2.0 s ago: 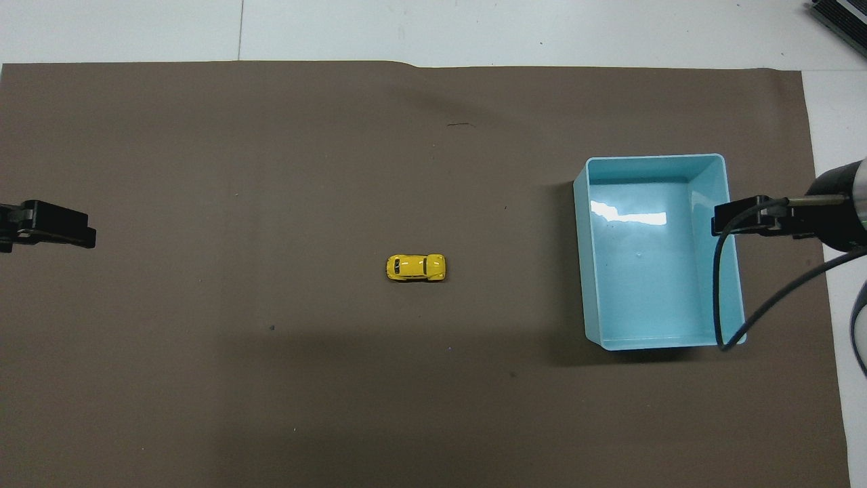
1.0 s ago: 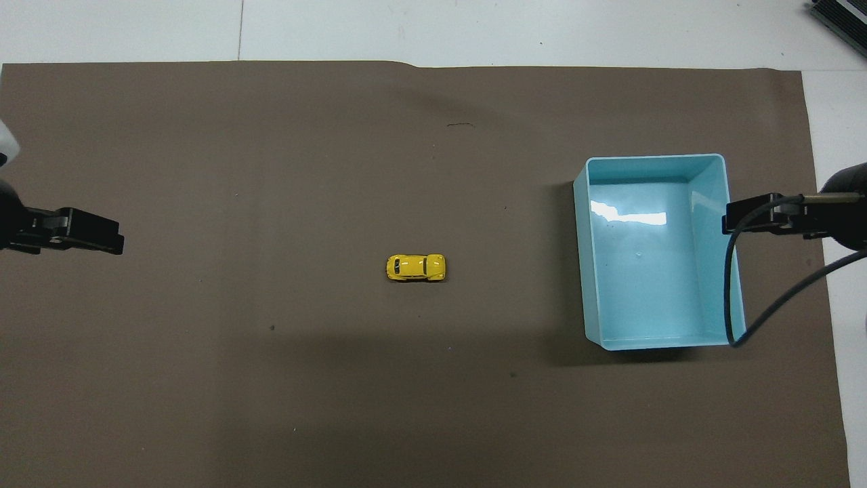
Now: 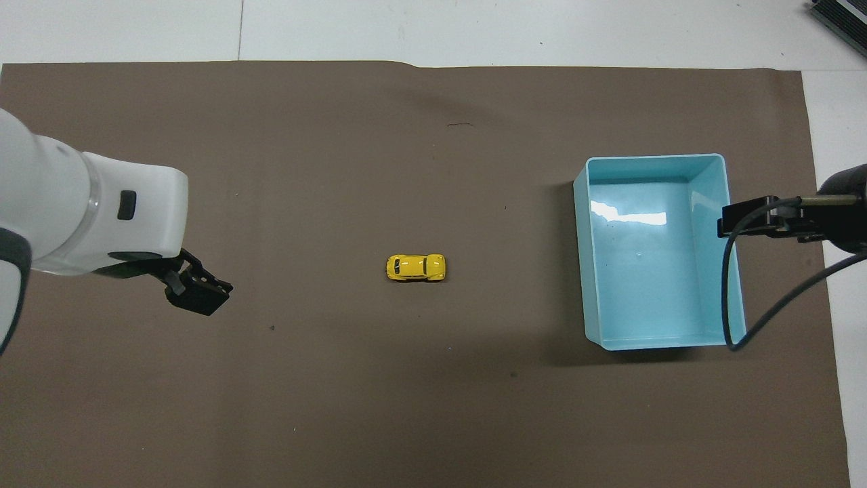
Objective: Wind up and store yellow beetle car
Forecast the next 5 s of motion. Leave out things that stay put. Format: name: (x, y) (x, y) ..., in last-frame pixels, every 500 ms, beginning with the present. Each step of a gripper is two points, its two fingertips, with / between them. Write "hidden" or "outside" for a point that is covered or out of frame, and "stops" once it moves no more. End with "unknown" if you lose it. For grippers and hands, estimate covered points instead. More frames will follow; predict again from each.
yellow beetle toy car: (416, 267) (416, 267) (416, 267) (416, 267) (416, 267) hidden hidden hidden hidden hidden (335, 249)
robot's left gripper: (214, 282)/(164, 234) (260, 279)/(231, 219) (306, 267)/(290, 210) (368, 272)/(359, 220) (400, 285)/(393, 235) (411, 286)/(404, 241) (407, 272)/(404, 251) (399, 272)/(396, 251) (358, 263)/(355, 242) (323, 256)/(320, 235) (308, 253)/(305, 229)

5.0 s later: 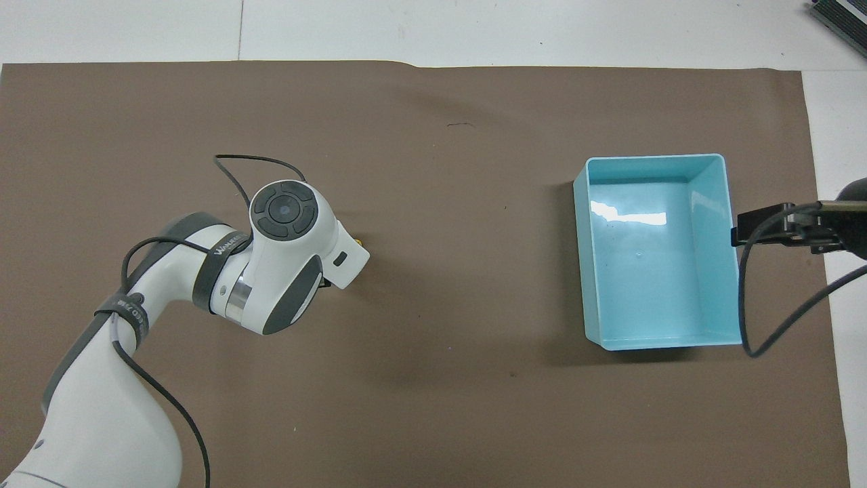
yellow beetle toy car: (335, 249) (340, 251) (492, 248) (547, 247) stops
robot's left gripper: (309, 253)/(306, 231) (305, 251)/(289, 205) (289, 234)/(247, 201) (223, 206)/(164, 187) (131, 209)/(60, 196) (93, 231)/(14, 219) (92, 234)/(12, 227) (62, 233)/outside (64, 235)/outside (64, 233)/outside (69, 233)/outside
robot's right gripper: (814, 244)/(738, 237) (814, 244)/(738, 238) (814, 244)/(738, 238) (812, 242)/(737, 242) (788, 243)/(723, 273) (748, 237)/(711, 296) (678, 222)/(661, 285) (596, 210)/(593, 267) (573, 212)/(574, 266) (552, 215)/(553, 263) (545, 226)/(547, 266)

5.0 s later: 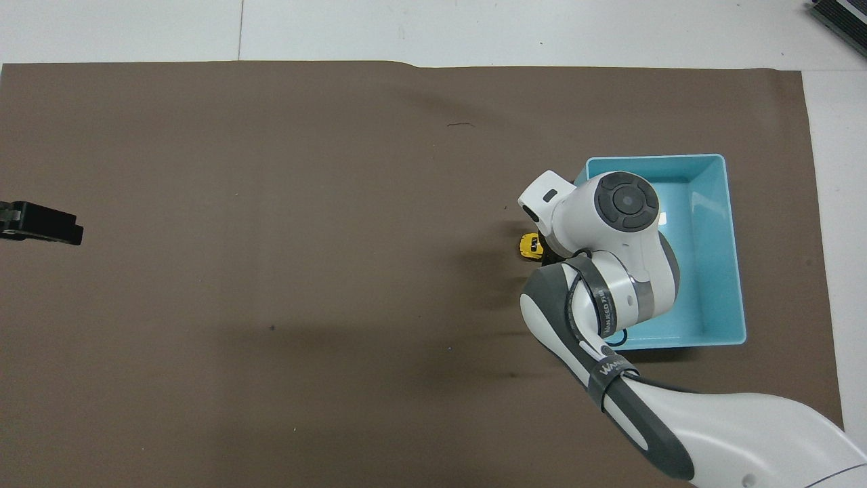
yellow beetle toy car: (549, 247) (550, 251) (535, 243) (529, 236) (533, 231) (550, 232) (613, 236) (657, 244) (656, 257) (647, 264) (645, 267)
robot's right gripper: (545, 224)/(546, 267) (548, 236)/(549, 258) (526, 222)/(526, 245) (526, 219)/(526, 242) (529, 216)/(529, 239) (562, 218)/(561, 243) (628, 211)/(631, 237) (652, 228)/(657, 253) (656, 243)/(659, 267) (645, 251)/(648, 274) (644, 253)/(647, 275)

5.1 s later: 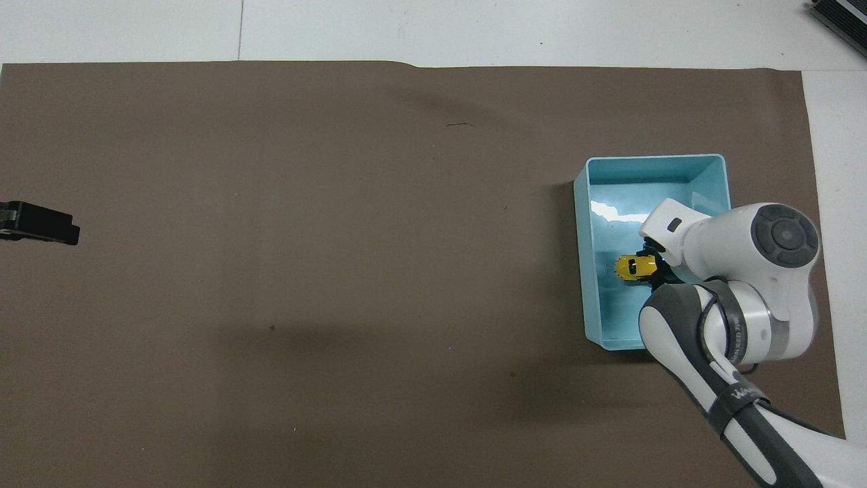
robot's right gripper: (642, 253)/(646, 275) (647, 231)/(655, 279) (671, 210)/(678, 263) (703, 195)/(701, 253) (725, 189)/(714, 250) (748, 190)/(720, 247) (792, 211)/(740, 256) (805, 247)/(734, 261) (828, 244)/(751, 247) (822, 244)/(745, 247) (813, 242)/(736, 247)

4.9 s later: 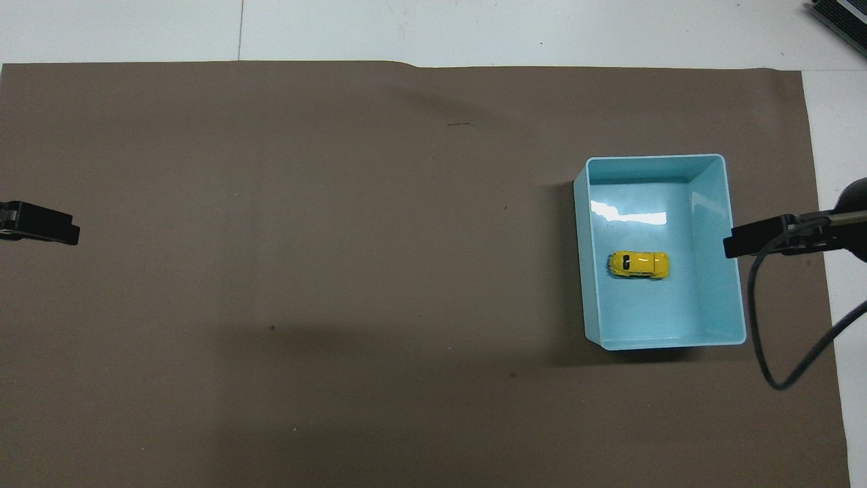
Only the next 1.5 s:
robot's right gripper: (810, 242)/(734, 247) (823, 241)/(745, 245) (830, 239)/(750, 244) (848, 233)/(765, 237)

